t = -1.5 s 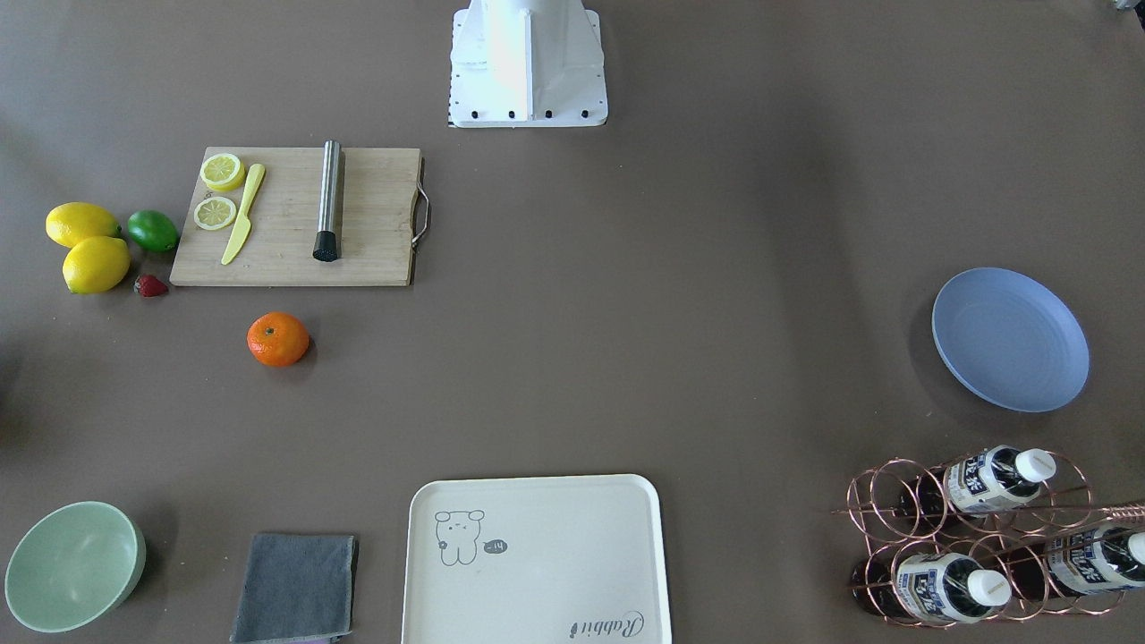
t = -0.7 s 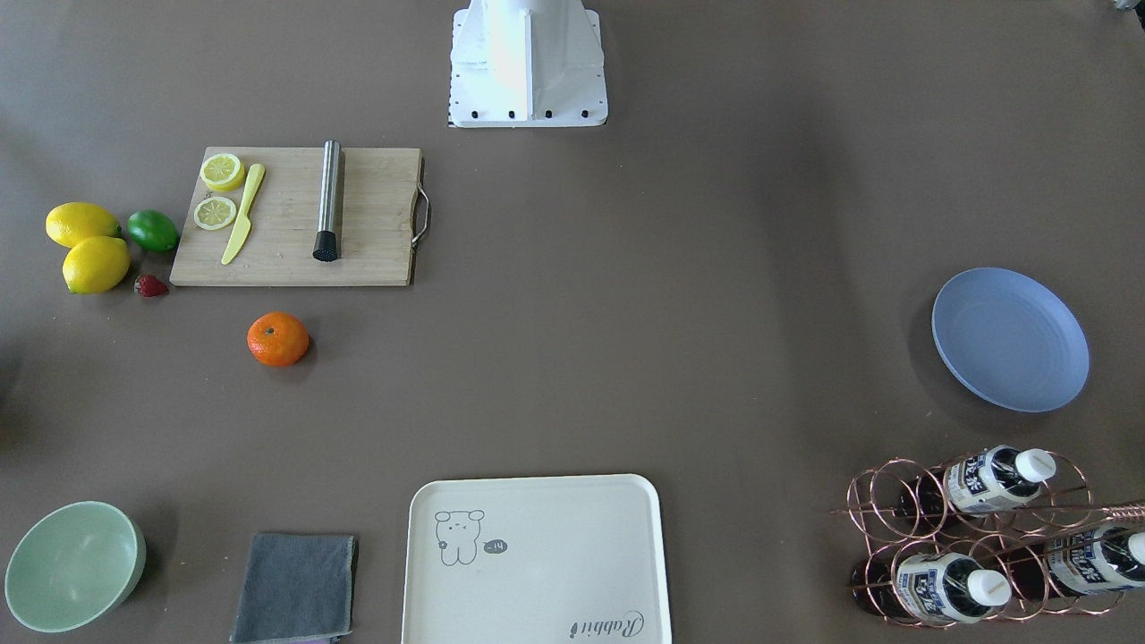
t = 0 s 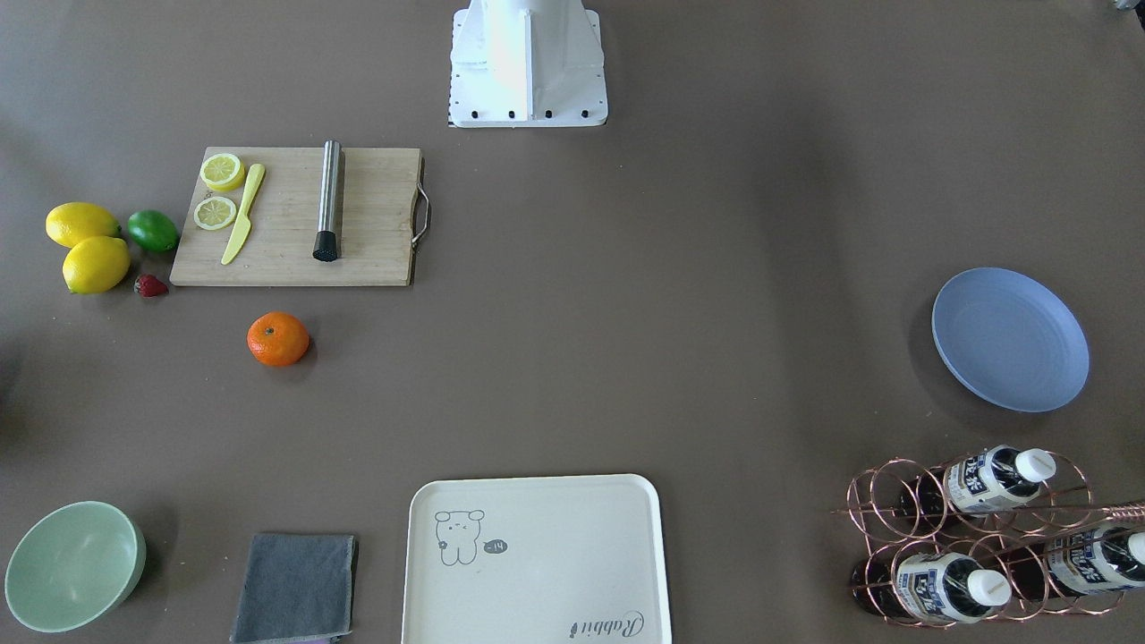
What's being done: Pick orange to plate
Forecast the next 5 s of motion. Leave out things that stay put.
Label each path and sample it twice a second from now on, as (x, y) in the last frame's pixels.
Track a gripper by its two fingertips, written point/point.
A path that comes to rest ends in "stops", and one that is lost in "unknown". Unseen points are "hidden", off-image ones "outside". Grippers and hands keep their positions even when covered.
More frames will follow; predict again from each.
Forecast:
robot's left gripper: outside outside outside outside outside outside outside outside outside/(1114, 311) (1126, 352)/(1063, 340) (1118, 353)/(1056, 341)

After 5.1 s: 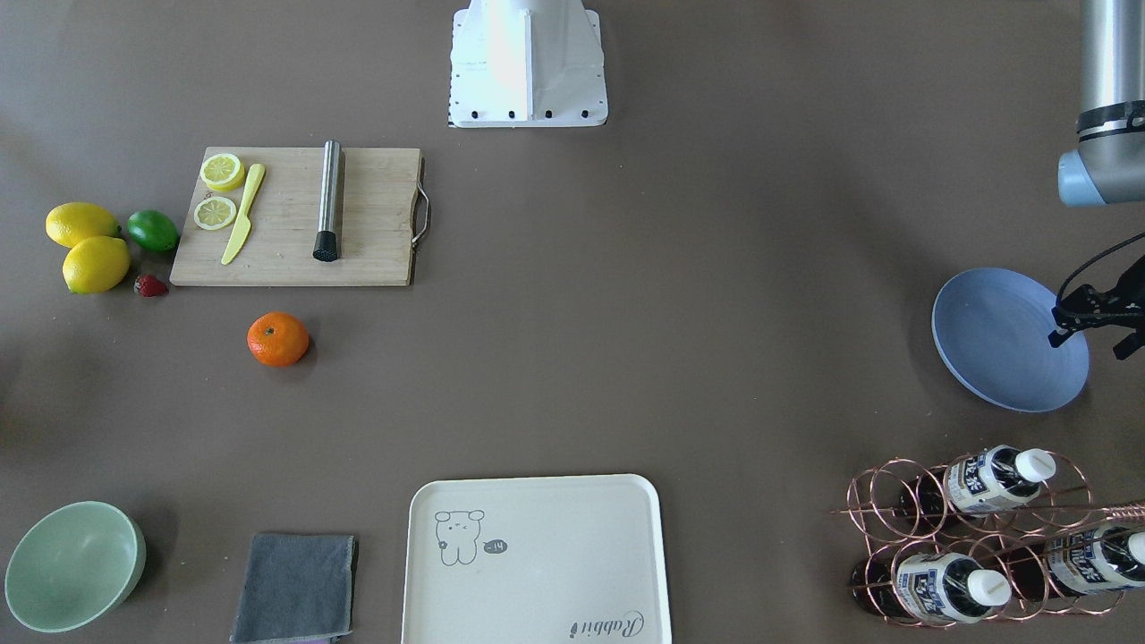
blue plate: (1011, 340) (1003, 330) (995, 321) (957, 307) (893, 289) (827, 272) (721, 273) (616, 274) (517, 276) stops
robot's left gripper: (1118, 353)/(1056, 341) (1110, 344)/(1053, 334) (1077, 338)/(1055, 333) (1042, 325)/(1037, 323) (1011, 310)/(1009, 310) (905, 274)/(903, 274) (744, 279)/(741, 278) (622, 274)/(619, 274) (591, 264)/(589, 264) (598, 262)/(581, 261) (632, 253)/(580, 249)
robot's right gripper: outside outside outside outside outside outside (127, 331)/(49, 331) (238, 334)/(167, 328) (285, 351)/(219, 344) (290, 354)/(225, 347) (310, 348)/(245, 342)

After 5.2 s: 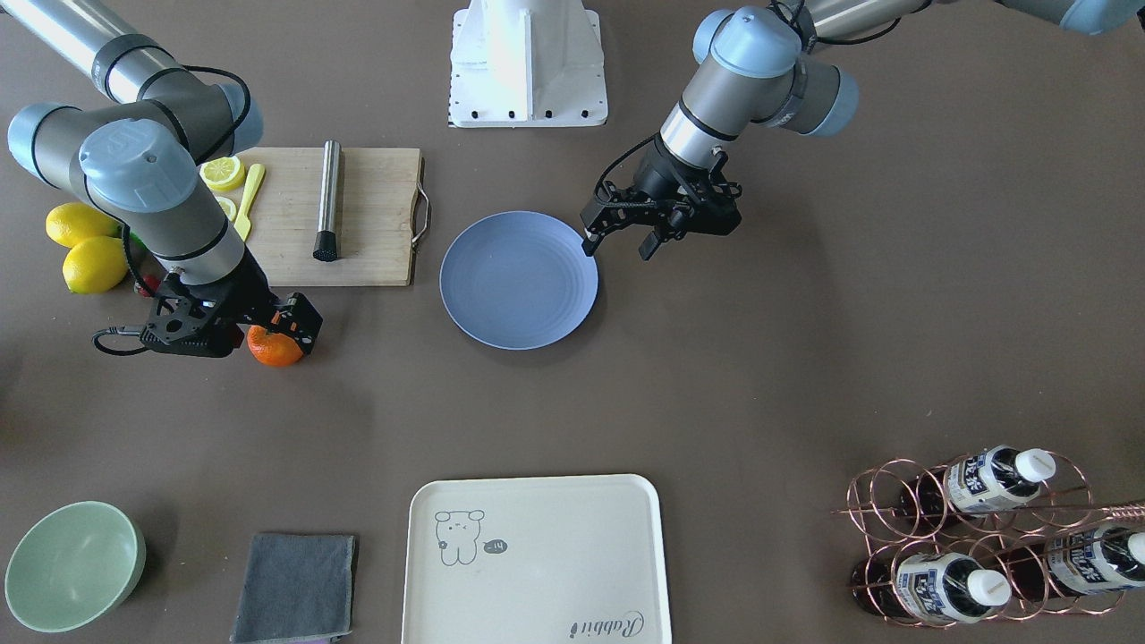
orange: (277, 340) (277, 340) (280, 340) (283, 340) (292, 337) (378, 308) (473, 276) (496, 274) (515, 272) stops
robot's left gripper: (641, 256)/(588, 251) (644, 259)/(591, 253) (652, 265)/(598, 260) (653, 266)/(600, 261) (663, 273)/(608, 267) (770, 320)/(706, 304) (860, 351)/(788, 334) (923, 342)/(853, 332) (956, 336)/(885, 325) (957, 337)/(886, 325) (1024, 329)/(949, 317)
robot's right gripper: (308, 349)/(244, 343) (297, 358)/(233, 352) (310, 356)/(246, 350) (317, 351)/(257, 346) (319, 349)/(268, 346) (416, 318)/(362, 317) (504, 282)/(453, 285) (539, 271)/(491, 276) (541, 280)/(494, 285) (552, 273)/(492, 277) (509, 247)/(442, 245)

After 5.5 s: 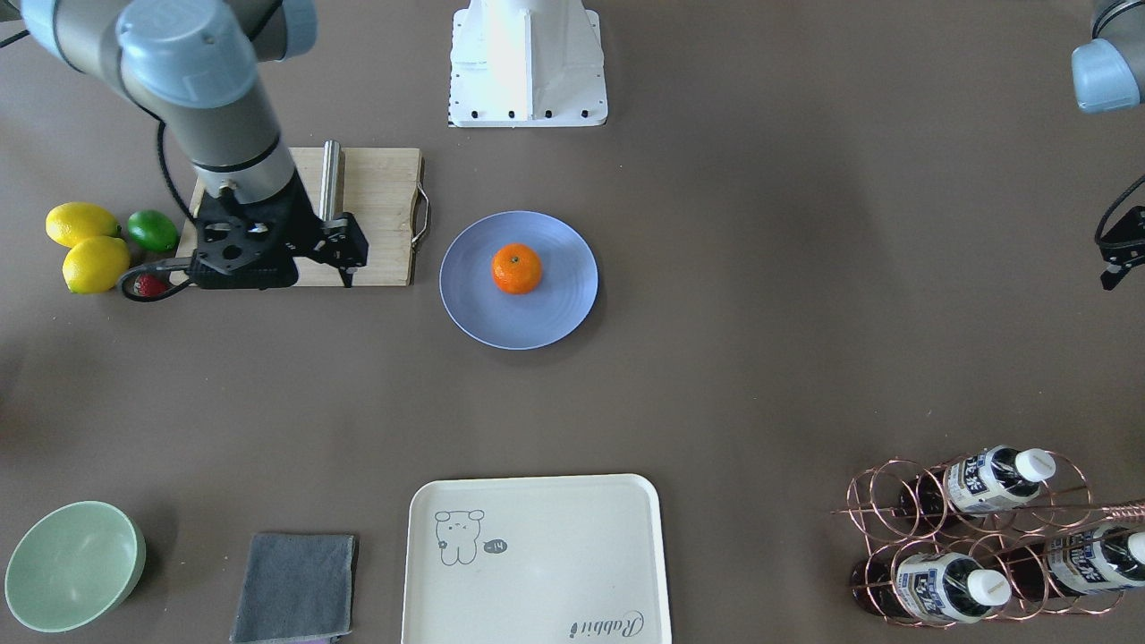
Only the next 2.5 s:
robot's left gripper: outside/(1111, 282) outside outside outside outside outside
robot's right gripper: (345, 282)/(267, 285) (58, 314)/outside outside outside outside outside

